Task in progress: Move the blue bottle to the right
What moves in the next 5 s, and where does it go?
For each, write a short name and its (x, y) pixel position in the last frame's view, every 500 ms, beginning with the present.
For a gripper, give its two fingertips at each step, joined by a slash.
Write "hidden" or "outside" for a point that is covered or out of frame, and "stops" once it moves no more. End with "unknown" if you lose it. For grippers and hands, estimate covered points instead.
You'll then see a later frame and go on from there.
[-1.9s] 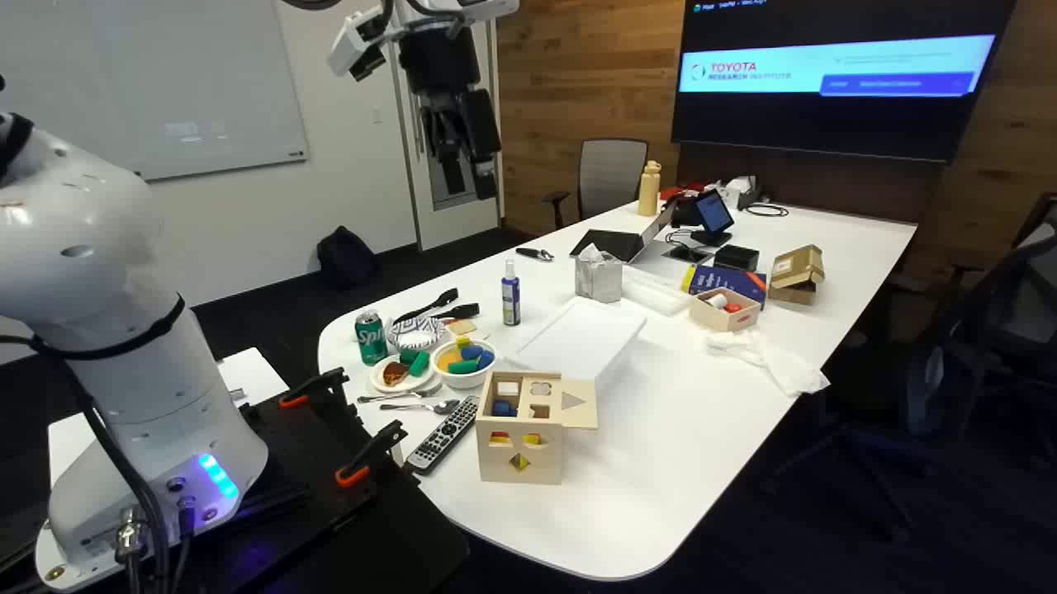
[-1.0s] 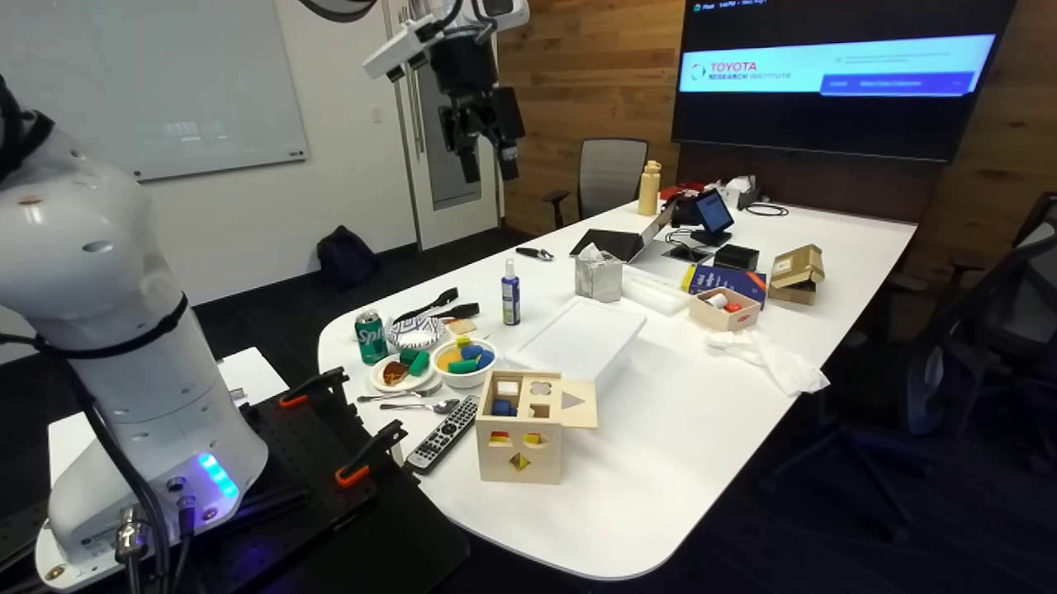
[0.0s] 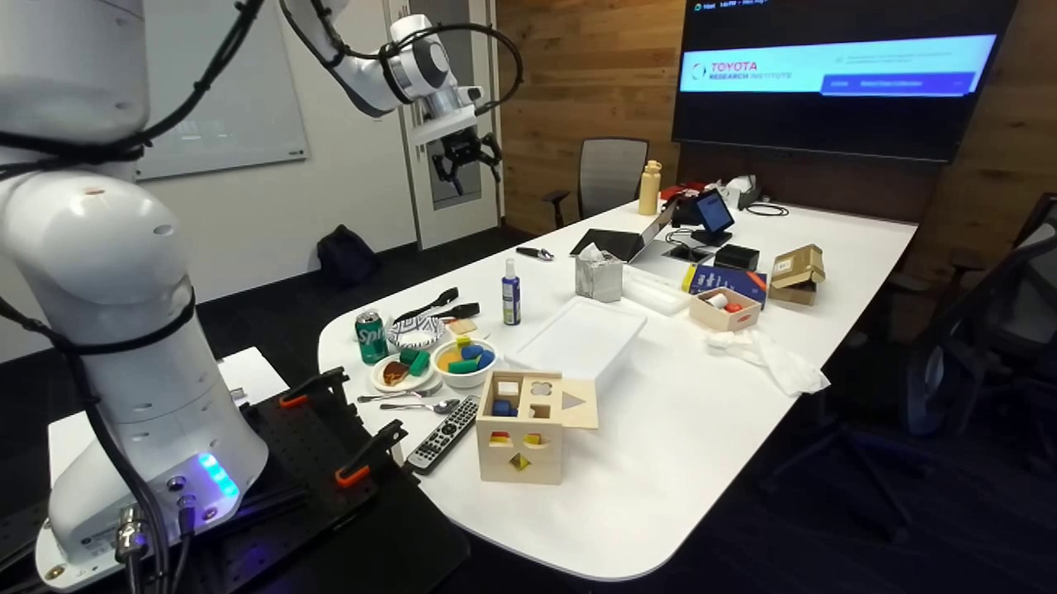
blue spray bottle: (510, 297) (510, 297) (510, 297) (510, 297) (510, 297) (510, 297) (510, 297) (510, 297) (507, 297) (518, 299) (532, 303)
gripper: (497, 182)/(463, 194) (510, 215)/(480, 226) (529, 256)/(499, 263) (526, 272)/(495, 273) (515, 276)/(484, 274) (516, 278)/(485, 278) (520, 274)/(489, 275) (519, 273)/(493, 274) (511, 276)/(500, 277) (516, 277)/(506, 277) (536, 282)/(525, 282)

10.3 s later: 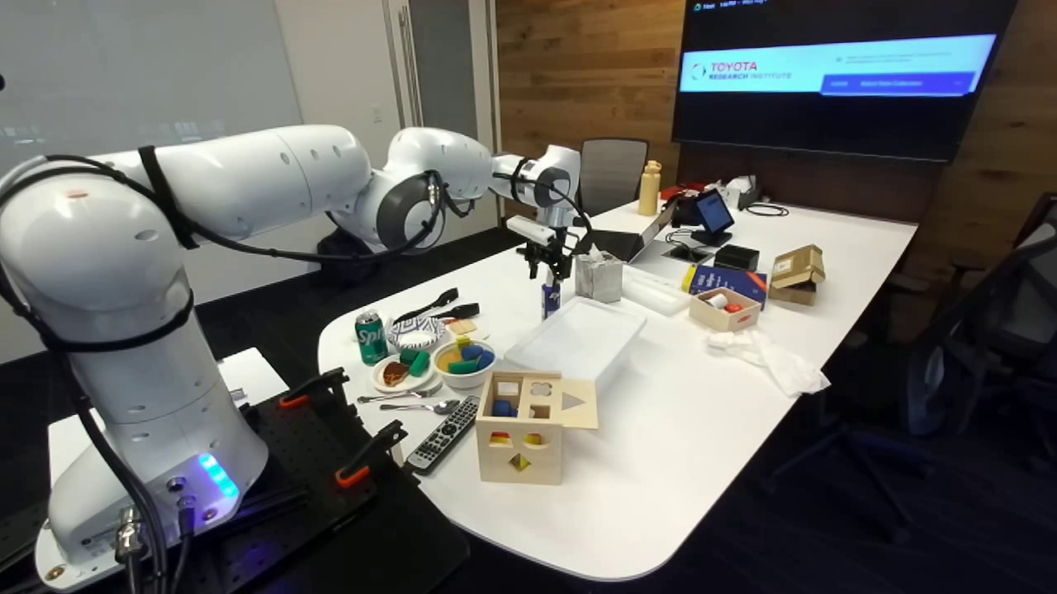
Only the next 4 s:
gripper: (554, 290)/(533, 279) (552, 292)/(528, 282) (557, 278)/(533, 271) (553, 267)/(534, 260) (555, 254)/(541, 247) (555, 255)/(539, 248) (554, 253)/(531, 248) stops

